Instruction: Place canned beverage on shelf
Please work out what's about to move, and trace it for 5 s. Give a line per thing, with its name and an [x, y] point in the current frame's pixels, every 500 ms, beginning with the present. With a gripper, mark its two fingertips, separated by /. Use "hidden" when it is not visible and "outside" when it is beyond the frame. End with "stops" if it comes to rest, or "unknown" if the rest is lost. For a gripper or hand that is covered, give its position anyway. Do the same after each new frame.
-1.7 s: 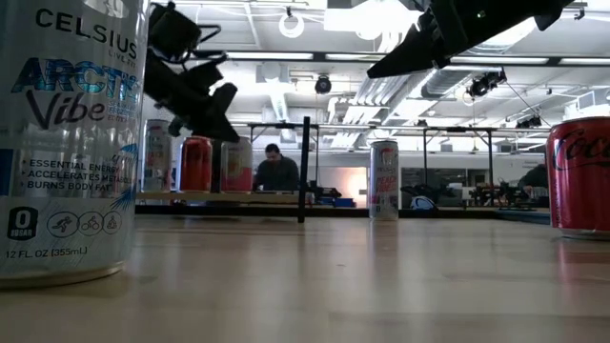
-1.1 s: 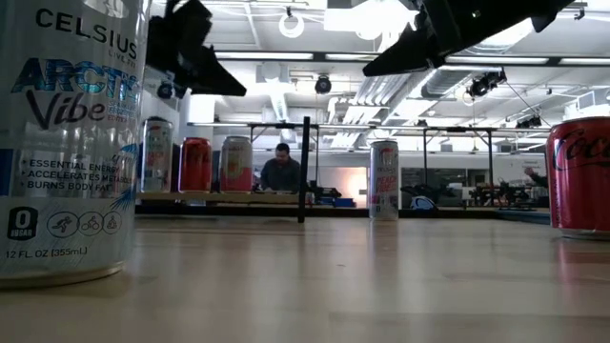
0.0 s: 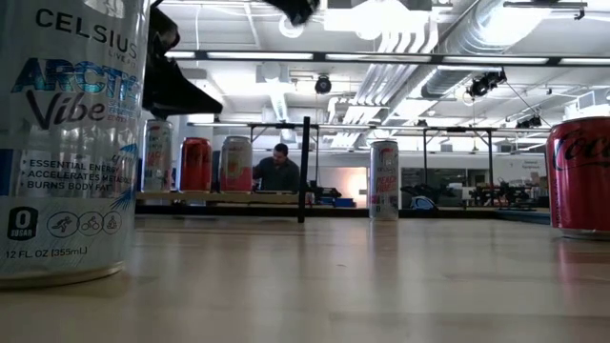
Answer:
Celsius Arctic Vibe can: [63, 133] [63, 133] [63, 133] [64, 133] [64, 133] [90, 118] [157, 81] [225, 43] [266, 53] [275, 100] [274, 138]
robot's left gripper: [222, 108]/[222, 108] [218, 104]/[218, 104] [217, 106]/[217, 106] [217, 114]/[217, 114] [218, 113]/[218, 113] [218, 113]/[218, 113] [216, 117]/[216, 117] [212, 122]/[212, 122] [214, 121]/[214, 121] [217, 114]/[217, 114] [222, 118]/[222, 118]
robot's right gripper: outside outside outside outside outside outside outside outside outside/[278, 9] [264, 64]/[273, 72] [265, 105]/[274, 112]

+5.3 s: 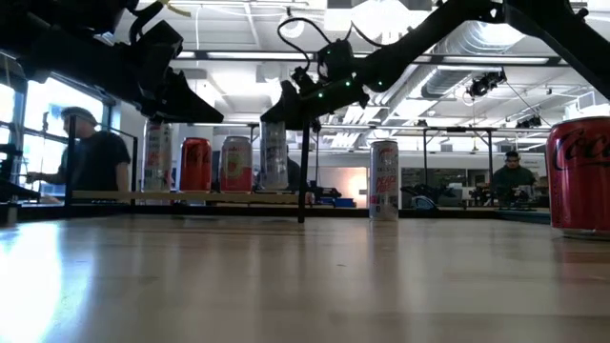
Celsius Peach Vibe can: [384, 180] [384, 180] [384, 180] [384, 180] [384, 180] [384, 180] [384, 180] [384, 180] [384, 180] [382, 180] [369, 152]
robot's right gripper: [262, 118]/[271, 125] [263, 122]/[273, 129] [264, 125]/[276, 132] [262, 120]/[275, 128] [276, 91]/[283, 95] [301, 94]/[301, 94] [386, 100]/[386, 100] [385, 125]/[399, 130] [373, 148]/[387, 151] [370, 155]/[379, 158] [360, 119]/[369, 127]

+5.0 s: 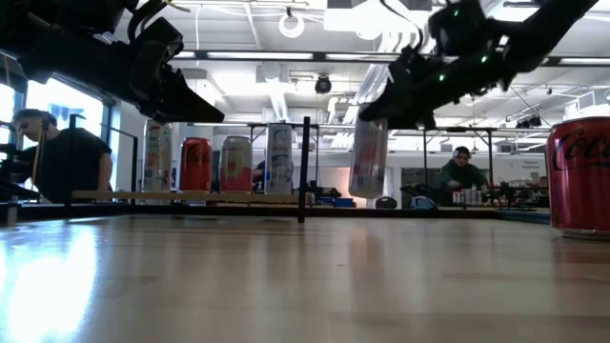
Celsius Peach Vibe can: [369, 152] [331, 111] [286, 124] [242, 136] [197, 149] stops
robot's left gripper: [224, 118]/[224, 118] [225, 116]/[225, 116] [205, 106]/[205, 106] [176, 76]/[176, 76] [172, 74]/[172, 74] [173, 68]/[173, 68] [173, 67]/[173, 67] [173, 68]/[173, 68] [174, 70]/[174, 70] [183, 87]/[183, 87] [202, 81]/[202, 81]
robot's right gripper: [360, 119]/[369, 127] [322, 68]/[339, 83] [239, 82]/[260, 92] [214, 90]/[234, 96] [187, 113]/[206, 117] [183, 115]/[202, 121] [180, 115]/[202, 122] [180, 110]/[205, 117] [193, 86]/[209, 89] [200, 88]/[200, 88] [283, 60]/[283, 60]

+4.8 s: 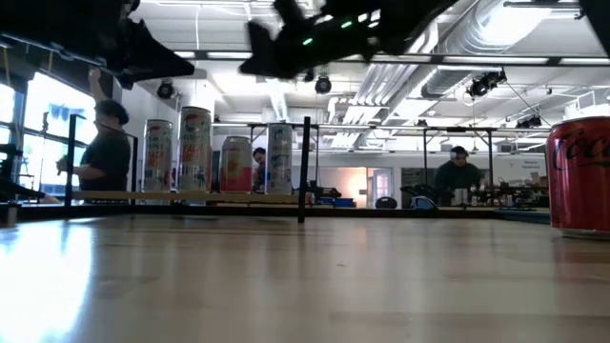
Celsius Peach Vibe can: [194, 151] [194, 151] [194, 151] [194, 151] [194, 151] [189, 151] [188, 151] [180, 151] [171, 152] stops
robot's left gripper: [195, 69]/[195, 69] [229, 98]/[229, 98] [251, 137]/[251, 137] [238, 152]/[238, 152] [224, 160]/[224, 160] [211, 163]/[211, 163] [224, 164]/[224, 164] [205, 165]/[205, 165] [215, 156]/[215, 156] [202, 156]/[202, 156] [215, 117]/[215, 117]
robot's right gripper: [242, 72]/[242, 72] [331, 32]/[331, 32] [344, 39]/[344, 39] [344, 40]/[344, 40] stops

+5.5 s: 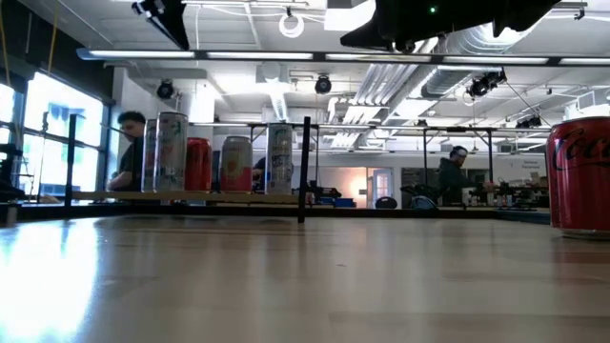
Celsius Peach Vibe can: [171, 152] [171, 152] [171, 152] [171, 152] [170, 152] [163, 152] [149, 150] [141, 149] [143, 150] [140, 151] [137, 150]
robot's left gripper: [187, 50]/[189, 50] [172, 94]/[183, 97] [165, 109]/[180, 112] [168, 113]/[185, 113] [166, 121]/[184, 122] [166, 122]/[183, 122] [155, 118]/[171, 120] [145, 113]/[162, 116] [142, 113]/[159, 116] [140, 121]/[157, 125] [134, 113]/[154, 116]
robot's right gripper: [341, 42]/[341, 42] [340, 52]/[340, 52] stops

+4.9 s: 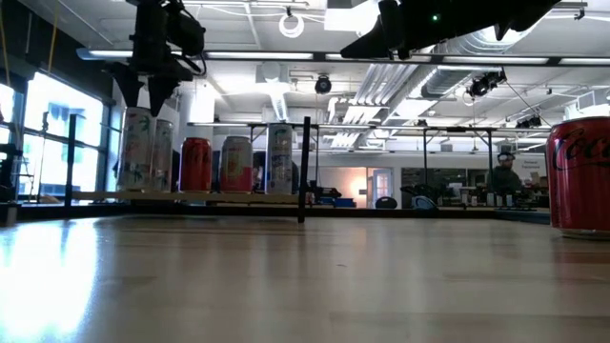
red Coca-Cola can: [585, 177] [585, 177] [585, 177] [585, 177] [585, 177] [585, 177] [586, 177] [587, 177] [580, 173] [551, 154] [422, 125]
robot's left gripper: [134, 113]/[153, 116] [134, 113]/[155, 116] [139, 89]/[159, 90] [181, 30]/[190, 20] [213, 23]/[213, 22] [215, 11]/[215, 11] [219, 19]/[219, 19] [219, 20]/[219, 20] [219, 23]/[219, 23] [211, 22]/[211, 22] [188, 11]/[188, 11]
robot's right gripper: [341, 54]/[341, 54] [341, 54]/[341, 54] [341, 54]/[341, 54] [344, 64]/[344, 64] [410, 68]/[410, 68] [549, 69]/[532, 78] [590, 97]/[551, 107] [604, 127]/[558, 134] outside/[565, 147] [578, 131]/[548, 140] [435, 80]/[428, 98]

